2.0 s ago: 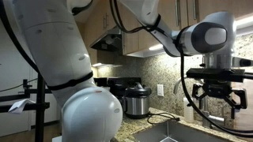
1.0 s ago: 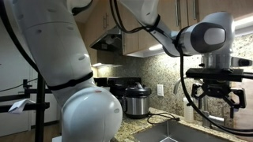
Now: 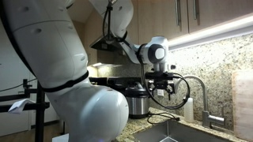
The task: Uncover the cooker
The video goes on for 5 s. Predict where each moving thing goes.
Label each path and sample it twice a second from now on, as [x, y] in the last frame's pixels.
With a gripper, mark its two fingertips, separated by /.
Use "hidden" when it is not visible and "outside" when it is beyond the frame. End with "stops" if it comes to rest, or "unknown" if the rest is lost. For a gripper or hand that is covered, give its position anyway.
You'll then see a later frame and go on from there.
gripper: [169, 100]/[154, 98] [159, 85]/[147, 86] [157, 82]/[146, 83] [148, 81]/[138, 83] [147, 82]/[137, 84] [140, 85]/[131, 86] [141, 86]/[135, 86] [139, 86]/[135, 86] [139, 86]/[135, 86] [140, 86]/[136, 86] [139, 83]/[136, 84]

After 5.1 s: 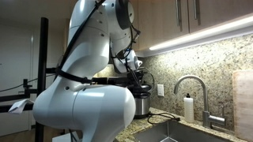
black pressure cooker lid: [138, 90] [139, 89] [138, 89] [137, 88] [135, 85] [135, 85] [135, 87] [142, 98] stops
gripper: [139, 83]/[136, 84] [139, 83]/[137, 83] [140, 83]/[137, 83] [139, 81]/[136, 82] [137, 79]/[135, 80] [139, 78]/[136, 79] [139, 74]/[136, 75] [138, 75]/[138, 75] [139, 77]/[139, 77] [140, 80]/[139, 80] [140, 82]/[139, 83]

